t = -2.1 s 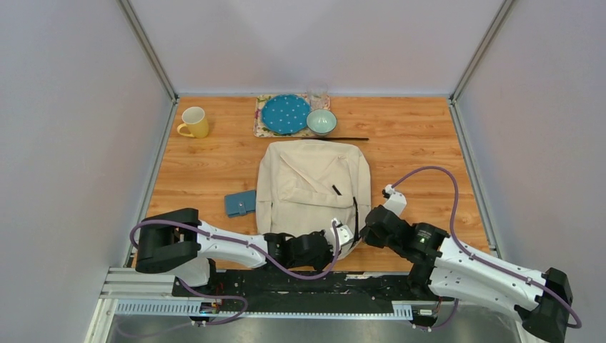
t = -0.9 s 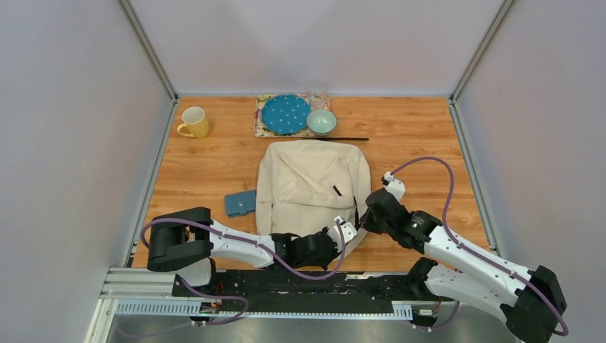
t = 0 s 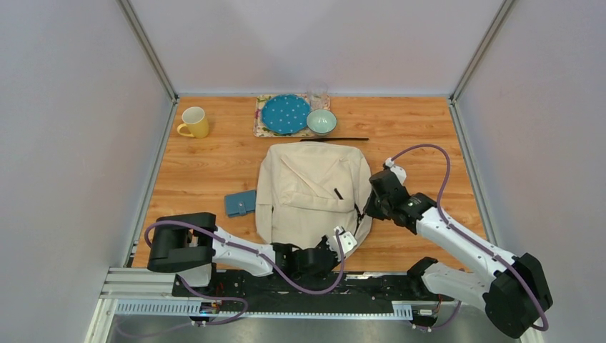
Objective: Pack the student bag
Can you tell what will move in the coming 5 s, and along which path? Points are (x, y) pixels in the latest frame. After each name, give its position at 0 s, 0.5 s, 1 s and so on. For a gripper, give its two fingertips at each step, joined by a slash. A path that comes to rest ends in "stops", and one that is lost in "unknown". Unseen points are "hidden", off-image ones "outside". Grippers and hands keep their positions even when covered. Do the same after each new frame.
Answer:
robot's left gripper: (340, 257)/(340, 257) (339, 258)/(339, 258) (323, 235)/(340, 254) (324, 192)/(344, 201) (331, 192)/(348, 198) (333, 189)/(350, 195) (333, 189)/(347, 193) (333, 188)/(343, 191) (333, 188)/(343, 191) (334, 189)/(340, 191) (335, 190)/(335, 190)
robot's right gripper: (366, 207)/(366, 207) (366, 205)/(366, 205) (369, 200)/(378, 205) (368, 206)/(375, 211) (360, 208)/(367, 212) (358, 196)/(363, 201) (348, 194)/(353, 200) (345, 192)/(350, 198) (355, 187)/(362, 193) (359, 190)/(365, 195) (358, 194)/(364, 200)

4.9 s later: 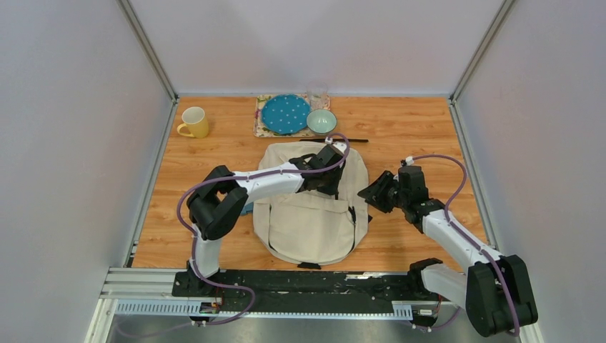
robot's left gripper: (335, 190)/(335, 190) (335, 192)/(335, 192) (332, 194)/(332, 194) (333, 194)/(333, 194) (334, 195)/(334, 195) (324, 194)/(324, 194) (313, 190)/(323, 193) (329, 197)/(340, 202) (334, 197)/(345, 203) (336, 204)/(338, 205) (334, 204)/(334, 204)
robot's right gripper: (359, 192)/(365, 198) (352, 194)/(358, 200) (347, 194)/(352, 199) (346, 193)/(353, 199) (345, 197)/(347, 198) (352, 194)/(352, 194) (352, 202)/(352, 202) stops

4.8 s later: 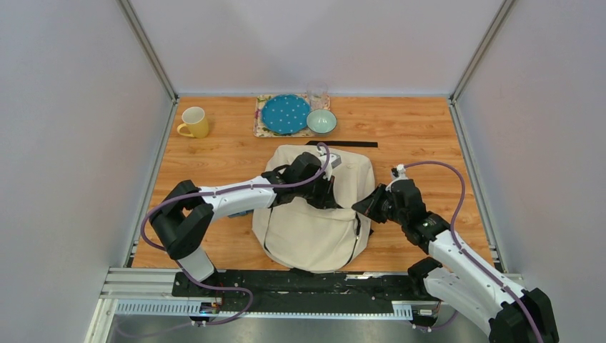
robot's left gripper: (336, 206)/(336, 206) (324, 200)/(324, 200) (291, 192)/(291, 192) (276, 195)/(276, 195) (250, 207)/(268, 208) (227, 214)/(248, 210) (223, 220)/(242, 213) (224, 221)/(243, 213) (226, 222)/(244, 213) (224, 222)/(242, 214) (223, 218)/(241, 208)
robot's right gripper: (353, 206)/(353, 206) (354, 206)/(354, 206) (355, 206)/(355, 206) (354, 205)/(354, 205) (360, 203)/(365, 205) (364, 197)/(375, 202) (332, 197)/(343, 200) (303, 191)/(314, 195) (289, 182)/(300, 186) (286, 174)/(298, 176) (272, 177)/(284, 176)

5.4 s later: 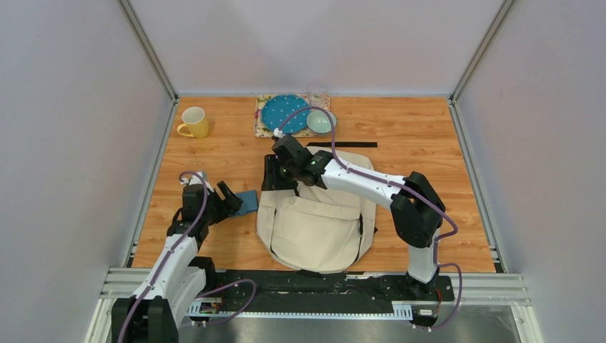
blue wallet: (242, 203) (245, 201) (240, 196) (231, 190) (250, 196) (275, 204) (289, 213) (295, 223) (304, 227) (311, 213) (310, 209)
robot's left gripper: (223, 210)/(240, 200) (227, 209)/(240, 202) (236, 206)/(236, 206) (229, 192)/(229, 192) (233, 180)/(233, 180) (263, 192)/(263, 192) (275, 209)/(275, 209) (280, 217)/(280, 217) (283, 198)/(286, 205) (281, 206)/(287, 208) (292, 202)/(296, 207)
robot's right gripper: (264, 186)/(275, 186) (265, 191)/(276, 191) (271, 198)/(282, 197) (281, 198)/(292, 197) (298, 198)/(309, 197) (313, 198)/(326, 194) (304, 210)/(316, 196) (299, 226)/(304, 210) (306, 226)/(306, 226) (316, 210)/(316, 209) (313, 205)/(314, 205)

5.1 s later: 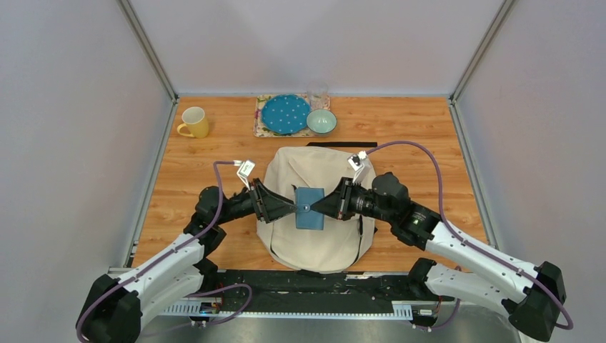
blue wallet: (310, 208) (304, 212) (305, 214) (306, 217) (318, 214) (369, 209) (388, 208) (388, 208) (388, 208) (367, 212) (345, 217)
robot's left gripper: (293, 202)/(297, 207) (297, 203)/(301, 207) (301, 205)/(301, 205) (301, 208)/(301, 208) (302, 205)/(304, 208) (306, 177)/(319, 182) (314, 188)/(330, 195) (308, 190)/(326, 194) (311, 190)/(322, 191) (316, 189)/(316, 189) (314, 182)/(314, 182)
robot's right gripper: (312, 206)/(313, 206) (307, 209)/(307, 209) (306, 212)/(313, 211) (312, 214)/(318, 214) (319, 214)/(320, 214) (374, 210)/(374, 210) (393, 210)/(393, 210) (393, 210)/(393, 210) (393, 209)/(393, 210) (385, 211)/(385, 211) (348, 218)/(348, 218)

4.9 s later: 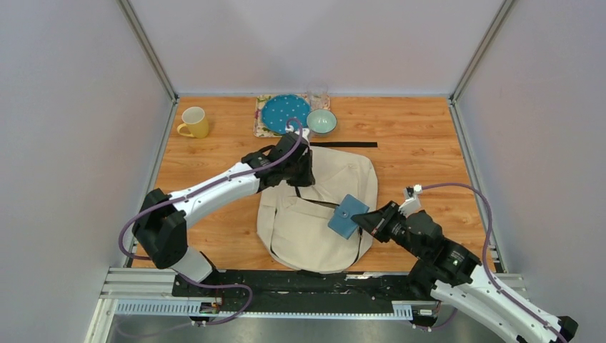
blue wallet: (347, 216) (331, 223) (324, 221) (325, 212) (327, 199) (330, 186) (331, 178) hidden hidden hidden hidden
robot's left gripper: (315, 182)/(315, 182) (311, 181)/(311, 181) (312, 180)/(312, 180) (311, 181)/(311, 181) (308, 184)/(308, 184) (309, 183)/(309, 183) (308, 181)/(308, 181) (304, 183)/(304, 183) (303, 185)/(303, 185) (299, 191)/(303, 189) (282, 192)/(296, 189)
robot's right gripper: (353, 218)/(353, 218) (333, 222)/(333, 222) (327, 225)/(327, 225) (329, 212)/(330, 212) (339, 199)/(339, 200) (334, 188)/(334, 189) (323, 178)/(324, 181) (326, 188)/(328, 190) (311, 180)/(312, 181) (337, 186)/(344, 189) (337, 175)/(346, 177)

